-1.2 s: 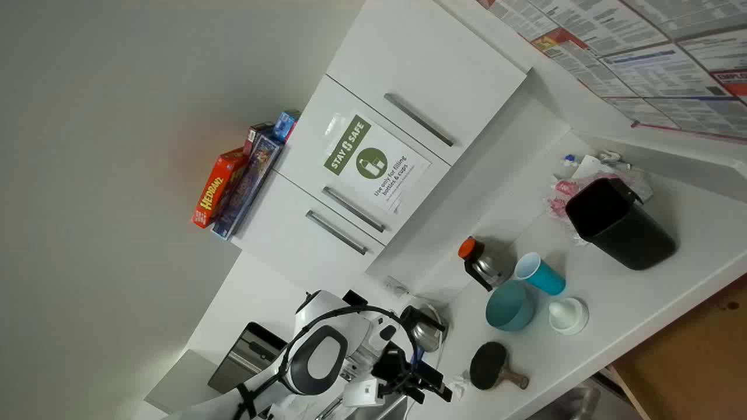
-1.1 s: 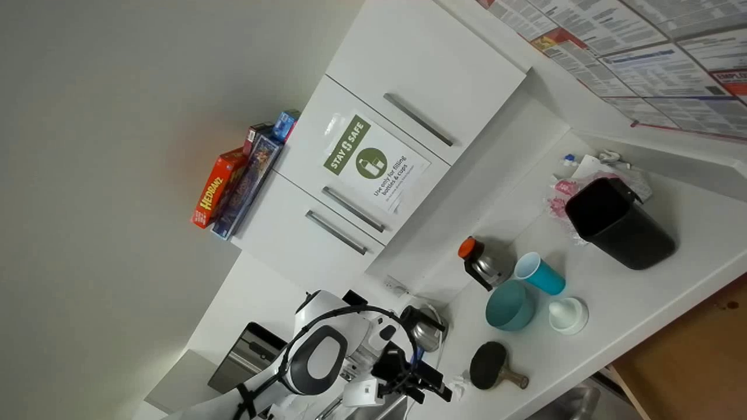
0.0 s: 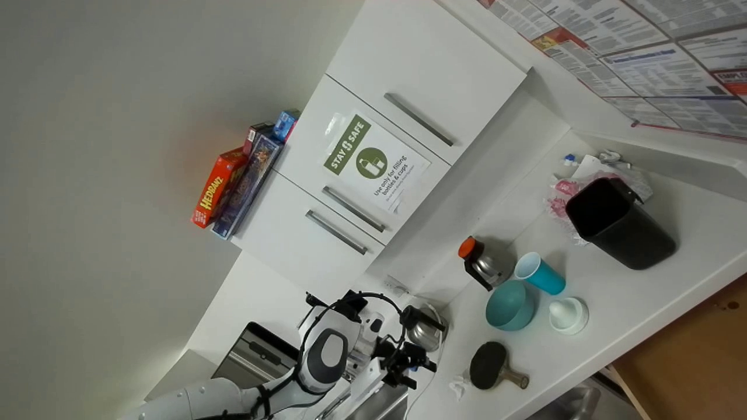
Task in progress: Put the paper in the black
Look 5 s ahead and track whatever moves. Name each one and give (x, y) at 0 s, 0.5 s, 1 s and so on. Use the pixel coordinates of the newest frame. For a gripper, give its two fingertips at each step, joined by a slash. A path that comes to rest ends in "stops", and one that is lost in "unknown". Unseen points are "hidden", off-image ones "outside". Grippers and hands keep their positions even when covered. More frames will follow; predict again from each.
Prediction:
crumpled white paper: (458, 386) (458, 386) (458, 386) (458, 386) (458, 386) (458, 386) (458, 387) (452, 381) (440, 365) (442, 339) (443, 314)
gripper: (435, 367)/(416, 384) (438, 356)/(424, 379) (443, 357)/(430, 379) (444, 358)/(430, 380) (448, 363)/(435, 386) (456, 370)/(445, 392) (461, 383)/(456, 392) (458, 386)/(458, 386) (434, 366)/(433, 367) (421, 329)/(421, 329) (440, 298)/(440, 298)

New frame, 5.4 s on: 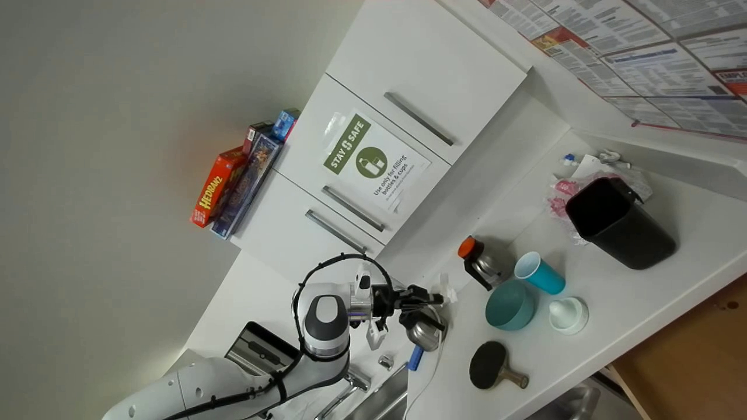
crumpled white paper: (445, 293) (456, 264) (496, 228) (517, 220) (537, 213) (557, 206) (572, 191) (589, 182) (594, 181) (593, 184) (593, 189)
gripper: (441, 298)/(441, 298) (454, 268)/(453, 269) (494, 233)/(494, 233) (527, 213)/(526, 213) (532, 212)/(531, 212) (551, 214)/(550, 214) (557, 200)/(557, 200) (586, 192)/(585, 192) (588, 192)/(588, 192) (586, 193)/(585, 193) (586, 197)/(580, 199)

